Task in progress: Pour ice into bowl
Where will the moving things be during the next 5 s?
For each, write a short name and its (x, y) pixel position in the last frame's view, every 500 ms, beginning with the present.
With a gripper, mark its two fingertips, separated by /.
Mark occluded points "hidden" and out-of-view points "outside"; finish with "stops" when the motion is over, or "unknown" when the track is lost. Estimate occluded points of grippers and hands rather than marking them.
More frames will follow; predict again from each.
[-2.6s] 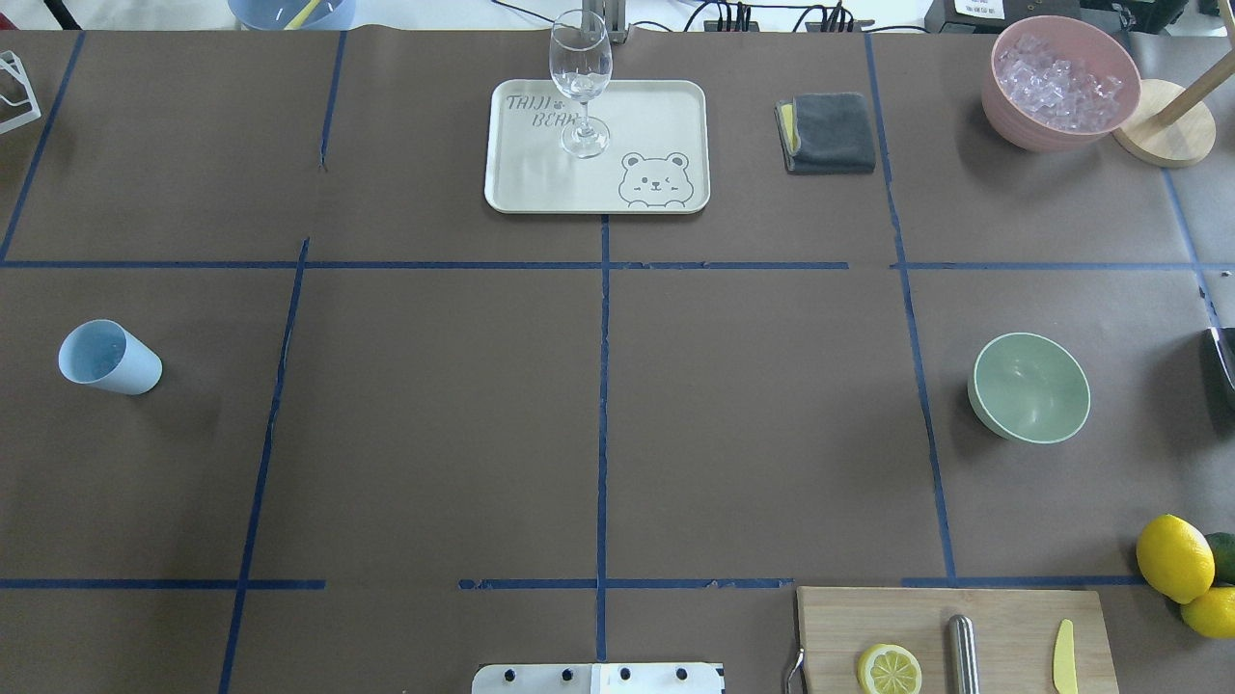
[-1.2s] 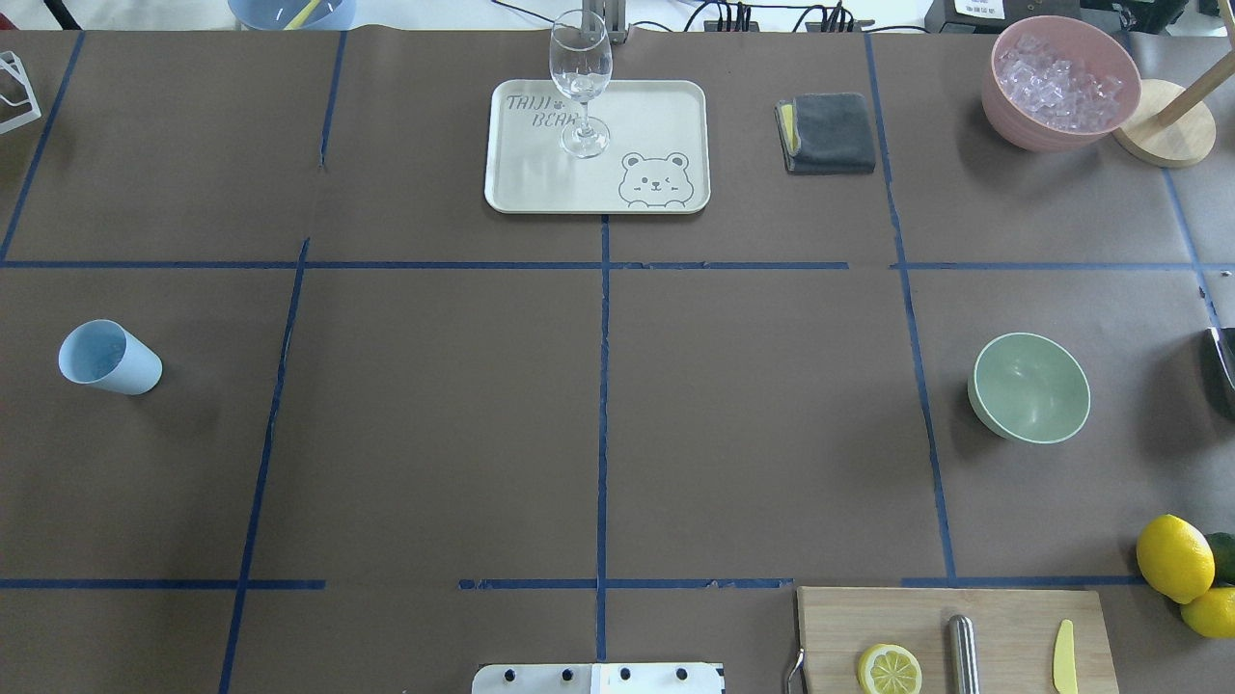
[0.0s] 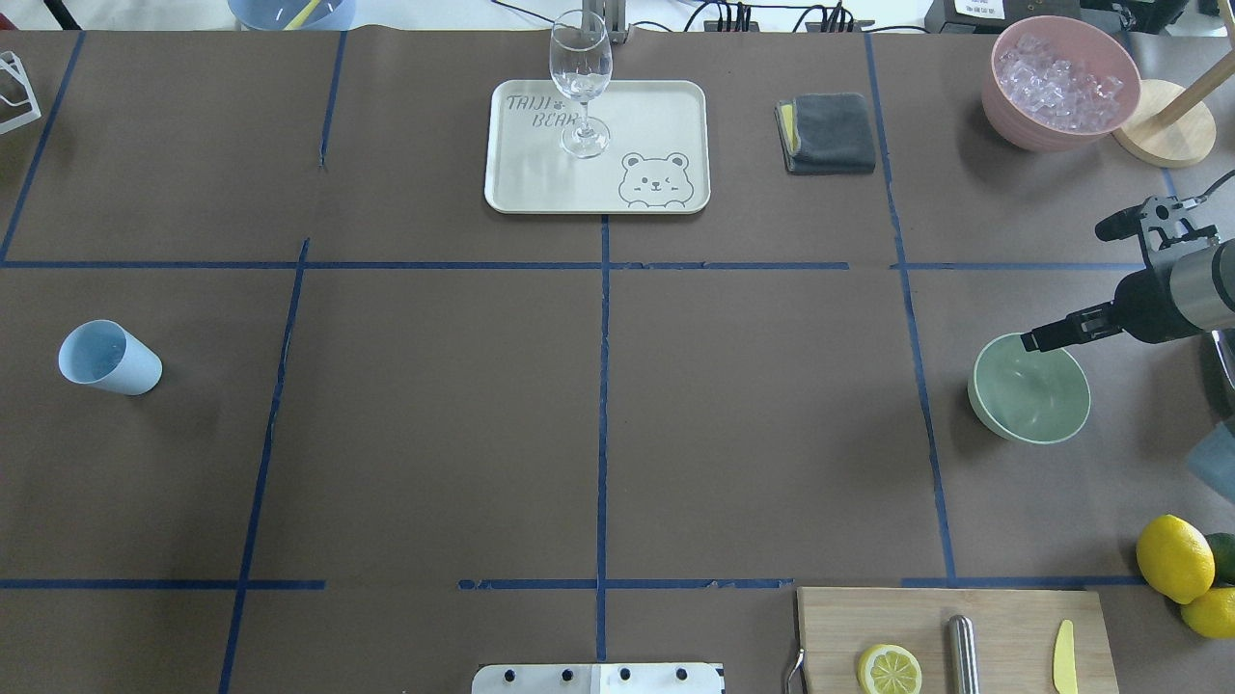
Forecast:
green bowl: (1029, 387) (1016, 372) (995, 355) (848, 314) (627, 305) (468, 348) (419, 372) stops
robot's right gripper: (1025, 342)/(1081, 324) (1035, 352)/(1071, 339) (1037, 340)/(1040, 339) (892, 298)/(895, 298) (679, 302)/(682, 302) (506, 354)/(510, 354) (477, 371)/(482, 372) (465, 320)/(518, 324) (662, 190)/(735, 186) (949, 139)/(1014, 116) (1189, 171)/outside

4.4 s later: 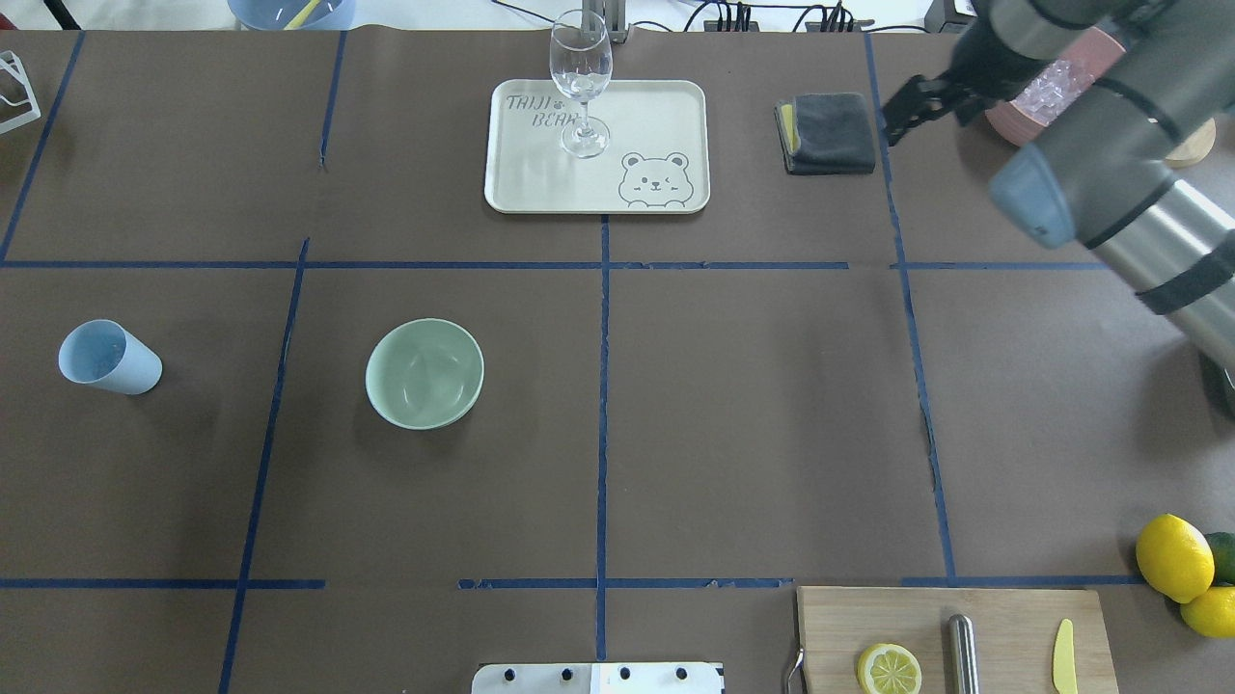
robot's left gripper: outside outside outside outside/(18, 261) (17, 327)/(90, 333) (10, 361)/(88, 365) (46, 367)/(122, 372) (87, 370)/(160, 375) (87, 371)/(159, 374) (87, 358)/(157, 358) (97, 350)/(167, 349)
robot's right gripper: (878, 141)/(946, 123) (1148, 159)/(1208, 125) (1233, 202)/outside outside outside stops

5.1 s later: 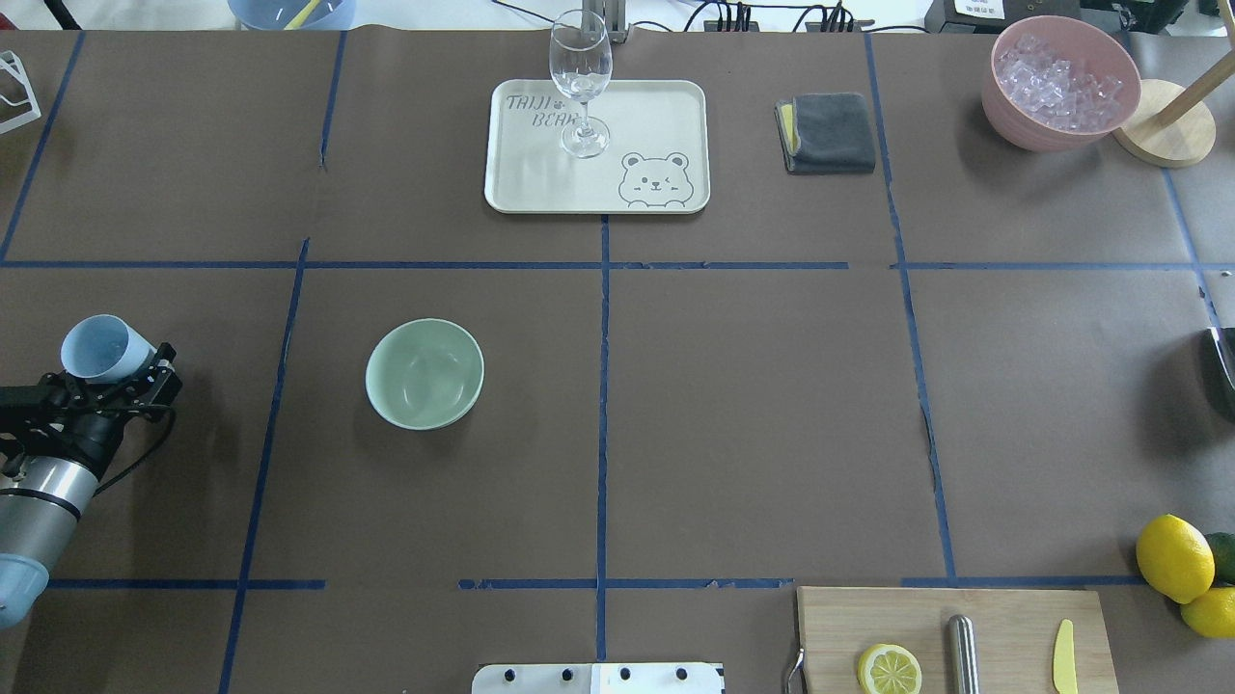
light blue cup: (112, 353) (144, 341) (175, 330) (218, 318) (275, 310) (313, 314) (342, 330) stops
clear ice cubes: hidden hidden hidden (222, 323) (275, 313) (308, 316) (340, 337) hidden hidden (432, 382) (432, 383)
robot's left gripper: (97, 350)/(167, 349) (110, 345)/(161, 344) (136, 334)/(188, 338) (221, 301)/(275, 316) (250, 278)/(305, 304) (285, 276)/(329, 308) (320, 289)/(350, 322) (324, 287)/(342, 318) (331, 288)/(339, 317) (339, 285)/(337, 311) (341, 283)/(337, 308)

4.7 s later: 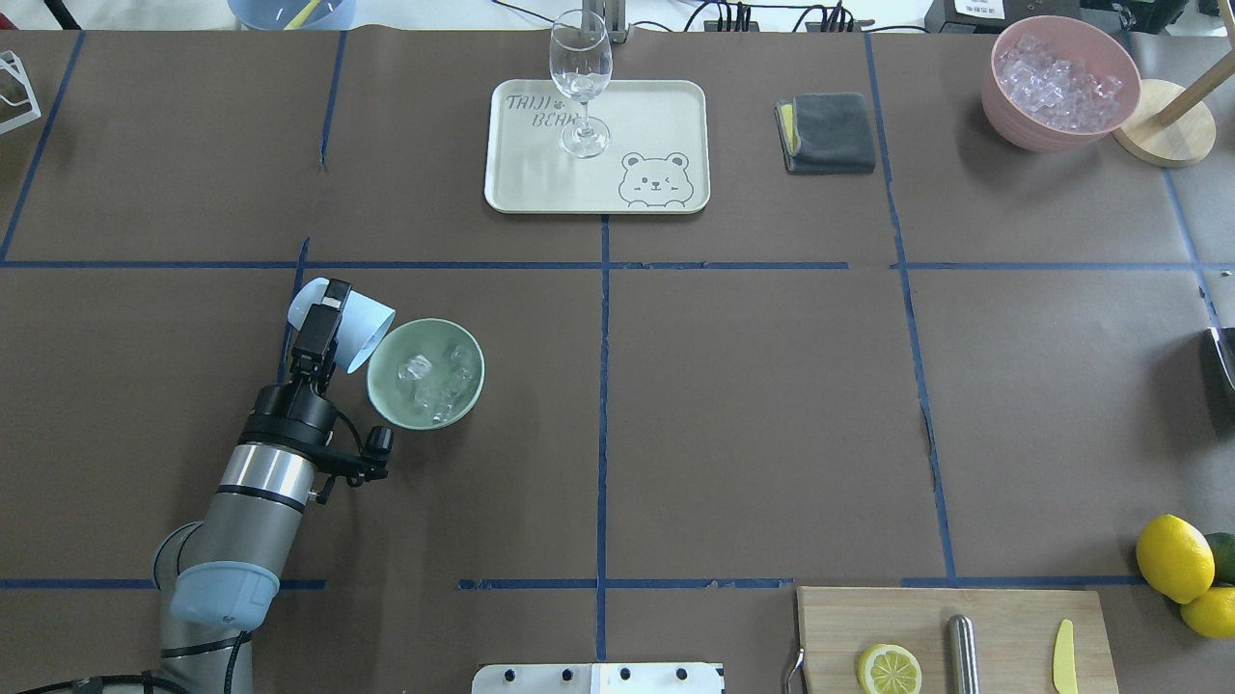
light blue cup: (342, 324) (342, 320) (342, 315) (345, 323) (356, 363) (368, 404) (357, 433) (279, 432) (200, 427) (127, 377) (82, 331)
robot's left gripper: (341, 284)/(338, 309) (341, 283)/(337, 308) (340, 282)/(337, 308) (329, 265)/(341, 294) (331, 309)/(378, 342) (369, 371)/(429, 397) (367, 397)/(428, 414) (340, 413)/(396, 443) (218, 381)/(264, 429) (141, 348)/(186, 385) (96, 326)/(146, 341)

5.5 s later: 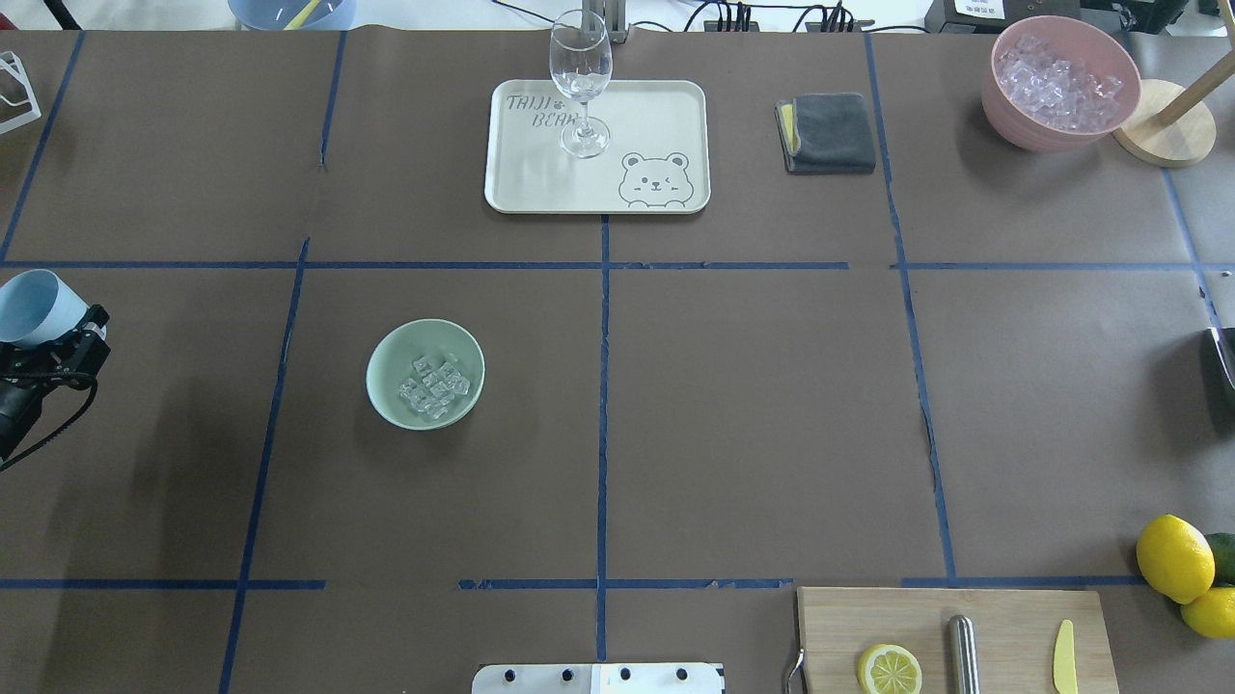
light blue cup: (41, 312) (57, 316) (72, 321) (84, 334) (94, 349) (101, 355) stops
robot's left gripper: (48, 310)/(101, 312) (59, 314)/(110, 312) (74, 321)/(125, 320) (87, 332)/(137, 332) (91, 345)/(147, 345) (77, 347)/(147, 347) (62, 325)/(132, 322) (38, 274)/(115, 276) outside/(77, 207) outside outside

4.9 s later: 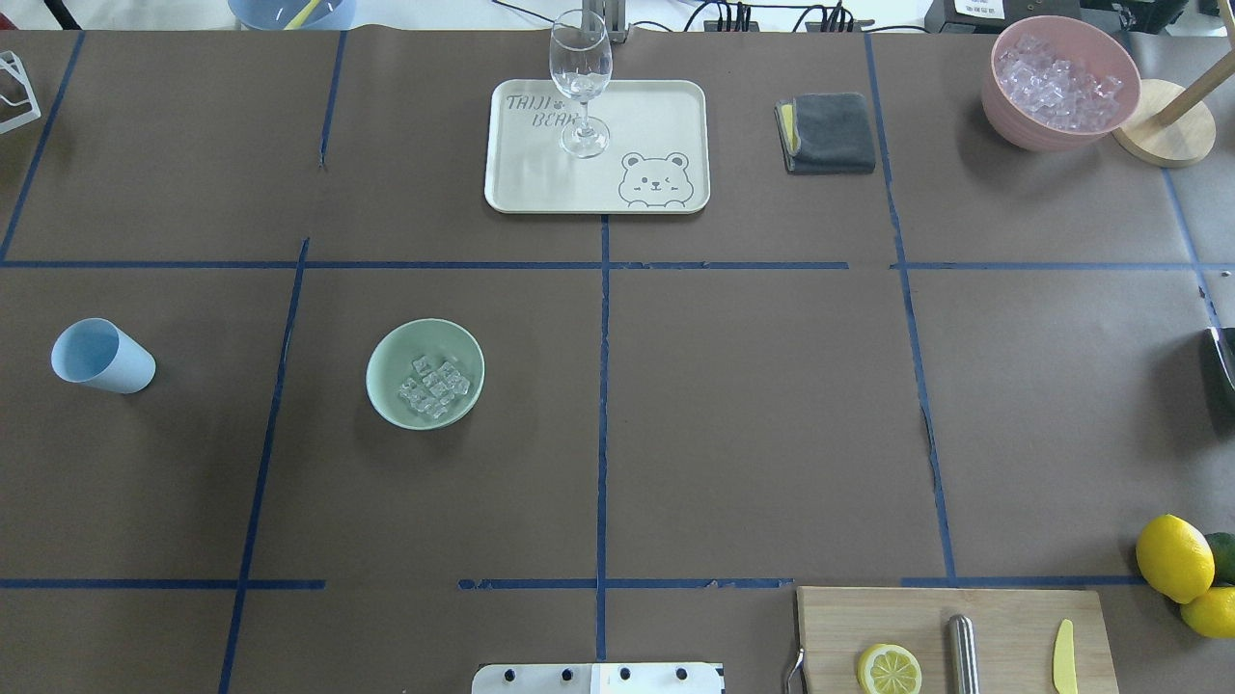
green bowl: (425, 374) (425, 374) (425, 374) (425, 374) (425, 374) (425, 374) (425, 374) (424, 375) (434, 344) (583, 315) (855, 310)
clear ice cubes: (432, 386) (432, 386) (432, 386) (432, 386) (432, 386) (432, 386) (432, 386) (430, 388) (439, 358) (581, 330) (841, 324)
robot's right gripper: outside outside outside (1097, 221)/(1153, 203) (741, 270)/(817, 257) (539, 344)/(618, 338) (454, 372)/(528, 371) (459, 375)/(498, 375) (467, 360)/(471, 360) (622, 282)/(626, 282) (893, 256)/(896, 255)

